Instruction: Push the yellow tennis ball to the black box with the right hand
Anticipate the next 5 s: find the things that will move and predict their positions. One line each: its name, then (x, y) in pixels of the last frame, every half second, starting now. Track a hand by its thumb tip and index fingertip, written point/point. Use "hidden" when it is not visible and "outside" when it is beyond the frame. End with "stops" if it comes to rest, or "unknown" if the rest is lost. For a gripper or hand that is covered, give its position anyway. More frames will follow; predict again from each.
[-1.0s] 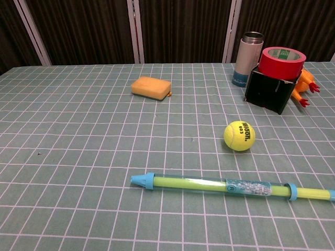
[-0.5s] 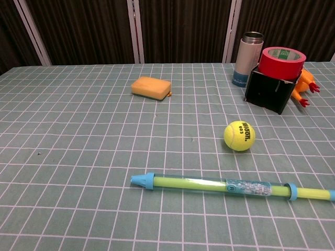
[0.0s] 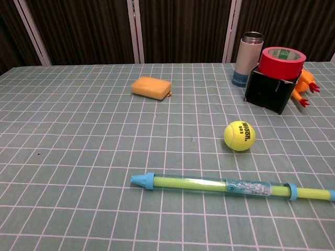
yellow tennis ball: (239, 136) (239, 136) (239, 136) (239, 136) (239, 136) (240, 133) (243, 131) (253, 122) (264, 116) (270, 114) (274, 110)
black five-fingered robot hand: outside (295, 189)/(267, 136) (233, 177)/(219, 130) (237, 170)/(223, 128) (252, 165)/(235, 127) (252, 157)/(235, 123) (251, 147)/(235, 117) (255, 134)/(241, 106) (269, 139)/(253, 111) (288, 137)/(270, 107) (292, 131)/(274, 102)

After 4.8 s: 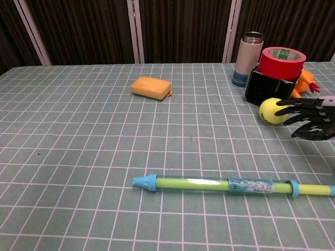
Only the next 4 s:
yellow tennis ball: (273, 111) (274, 108) (270, 104) (261, 98) (260, 98) (261, 97) (263, 93) (266, 91) (266, 91)
black five-fingered robot hand: (294, 133)/(276, 104) (289, 128)/(270, 101) (286, 123)/(267, 97) (281, 117)/(264, 92) (272, 116)/(256, 93) (267, 110)/(252, 89) (267, 108)/(251, 87) (269, 112)/(252, 90) (271, 112)/(254, 88)

